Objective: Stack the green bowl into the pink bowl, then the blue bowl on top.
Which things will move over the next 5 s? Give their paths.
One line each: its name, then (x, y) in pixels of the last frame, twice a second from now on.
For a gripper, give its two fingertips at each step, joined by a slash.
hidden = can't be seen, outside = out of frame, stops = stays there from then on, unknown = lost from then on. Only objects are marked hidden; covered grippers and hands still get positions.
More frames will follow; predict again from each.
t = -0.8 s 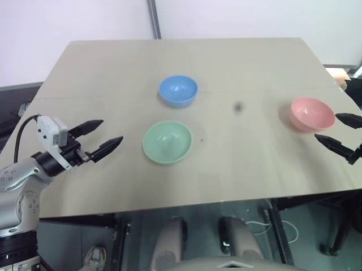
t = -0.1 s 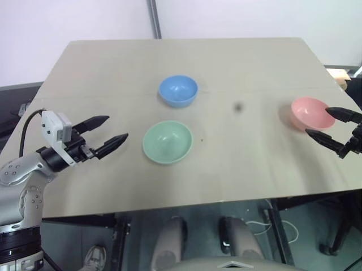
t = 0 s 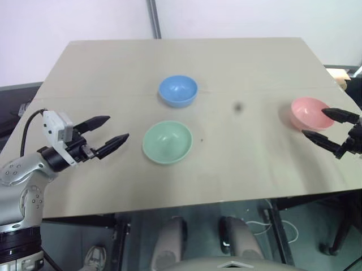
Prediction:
pink bowl: (312, 115) (312, 115) (317, 115) (317, 115) (313, 114) (310, 113) (290, 110) (238, 130) (215, 142) (237, 126) (243, 123)
green bowl: (167, 142) (167, 142) (169, 142) (169, 133) stops
left gripper: (110, 117)/(130, 134) (137, 130)/(150, 155) (162, 138)/(159, 167) (169, 150)/(170, 155) (170, 130)/(173, 145) (170, 111)/(176, 135) (160, 100)/(170, 127) (154, 101)/(166, 125) (153, 106)/(165, 131) (153, 106)/(167, 131) (157, 119)/(167, 138)
right gripper: (321, 110)/(301, 130) (287, 114)/(273, 138) (274, 125)/(262, 151) (279, 128)/(265, 153) (294, 124)/(279, 141) (308, 121)/(292, 129) (283, 120)/(274, 125) (237, 138)/(231, 151) (218, 141)/(213, 165) (232, 138)/(228, 147) (241, 132)/(236, 142)

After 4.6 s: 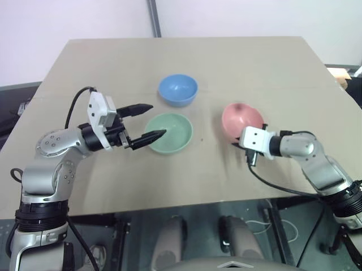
green bowl: (168, 134) (168, 134) (168, 133) (171, 128) (220, 111) (236, 116) (238, 123) (243, 123) (246, 124) (245, 122) (243, 120)
blue bowl: (178, 90) (178, 90) (178, 90) (180, 90) (182, 90) (183, 90) (181, 91) (181, 90) (195, 80) (225, 98) (239, 114)
left gripper: (153, 106)/(167, 130) (158, 122)/(167, 139) (163, 137)/(166, 149) (171, 147)/(173, 151) (210, 128)/(212, 136) (234, 124)/(228, 137) (213, 96)/(208, 116) (188, 88)/(187, 109) (196, 93)/(197, 105) (224, 102)/(220, 114) (217, 93)/(217, 112)
right gripper: (235, 138)/(231, 143) (243, 130)/(237, 142) (250, 123)/(242, 141) (265, 115)/(253, 137) (297, 127)/(278, 150) (312, 137)/(289, 159) (308, 134)/(285, 156) (299, 128)/(278, 150) (297, 127)/(276, 150) (299, 129)/(277, 151) (296, 128)/(275, 150)

